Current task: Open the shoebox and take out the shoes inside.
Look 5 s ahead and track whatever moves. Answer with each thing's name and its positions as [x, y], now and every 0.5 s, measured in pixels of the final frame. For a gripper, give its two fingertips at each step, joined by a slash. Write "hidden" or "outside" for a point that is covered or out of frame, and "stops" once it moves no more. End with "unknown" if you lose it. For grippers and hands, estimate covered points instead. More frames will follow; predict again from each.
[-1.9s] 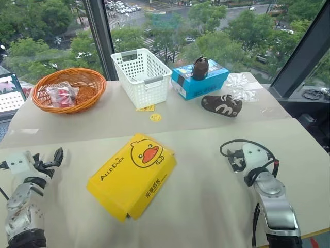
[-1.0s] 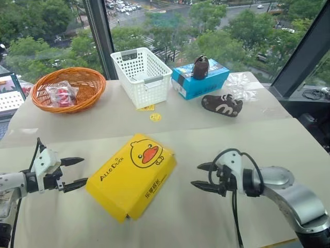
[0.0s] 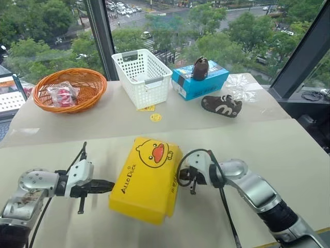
yellow duck shoebox: [146, 180] [170, 178] [170, 178] [170, 177] [167, 174] [153, 172] [147, 177] [144, 182] stops
left gripper: [115, 184]/[114, 188] [141, 188]/[141, 190] [122, 185]/[122, 187] [107, 196]/[107, 198] [96, 202]/[96, 204] [81, 189]/[81, 191] [86, 184]/[86, 186] [105, 184]/[105, 186] [120, 184]/[120, 186] [125, 186]/[125, 188] [128, 183]/[128, 185]
right gripper: [175, 174]/[175, 176] [190, 157]/[190, 159] [205, 163]/[205, 165] [196, 170]/[196, 172] [174, 155]/[174, 157] [124, 141]/[124, 143] [121, 137]/[121, 139] [141, 130]/[141, 135] [160, 146]/[163, 164] [159, 156]/[173, 172] [159, 165]/[176, 175]

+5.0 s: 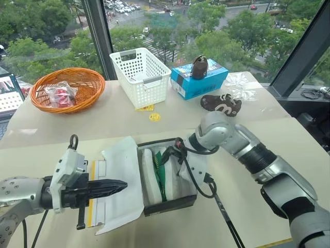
yellow duck shoebox: [146, 181] [144, 182] [133, 179] [136, 178] [138, 177] [138, 177] [138, 177] [138, 177] [138, 177] [137, 179] [136, 178]
green shoe with white sole: [167, 174] [164, 172] [151, 157] [144, 139] [184, 102] [209, 124] [212, 141] stops
green shoe with white sole: [154, 177] [152, 177] [139, 175] [143, 175] stops
left gripper: [128, 183]/[128, 185] [128, 181]/[128, 183] [128, 177]/[128, 179] [128, 176]/[128, 178] [127, 175]/[127, 177] [123, 168]/[123, 170] [122, 165]/[122, 167] [115, 160]/[115, 162] [109, 159]/[109, 160] stops
right gripper: [159, 165]/[176, 175] [168, 166]/[175, 171] [156, 150]/[161, 157] [155, 133]/[155, 141] [196, 105]/[193, 111] [213, 130]/[210, 134] [217, 141]/[202, 161] [167, 139]/[167, 160] [140, 149]/[153, 163] [134, 161]/[150, 172] [131, 164]/[147, 174]

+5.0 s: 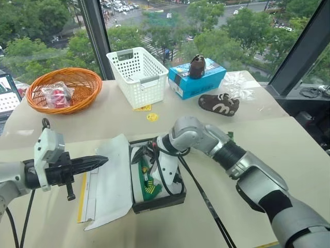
green shoe with white sole: [144, 176] [144, 175] [142, 174] [136, 159] [129, 144] [147, 120] [179, 140] [211, 160] [216, 159] stops
left gripper: [108, 158]/[108, 160] [108, 157]/[108, 159] [110, 156]/[110, 158] [111, 156]/[111, 158] [111, 156]/[111, 158] [113, 156]/[113, 158] [116, 157]/[116, 159] [119, 157]/[119, 159] [120, 158]/[120, 160] [119, 154]/[119, 156] [88, 149]/[89, 151]
right gripper: [131, 164]/[147, 174] [138, 162]/[143, 167] [137, 162]/[140, 165] [140, 147]/[143, 151] [144, 132]/[145, 136] [167, 112]/[167, 117] [193, 130]/[194, 134] [219, 147]/[220, 150] [222, 148]/[223, 154] [225, 127]/[226, 139] [255, 126]/[247, 136]

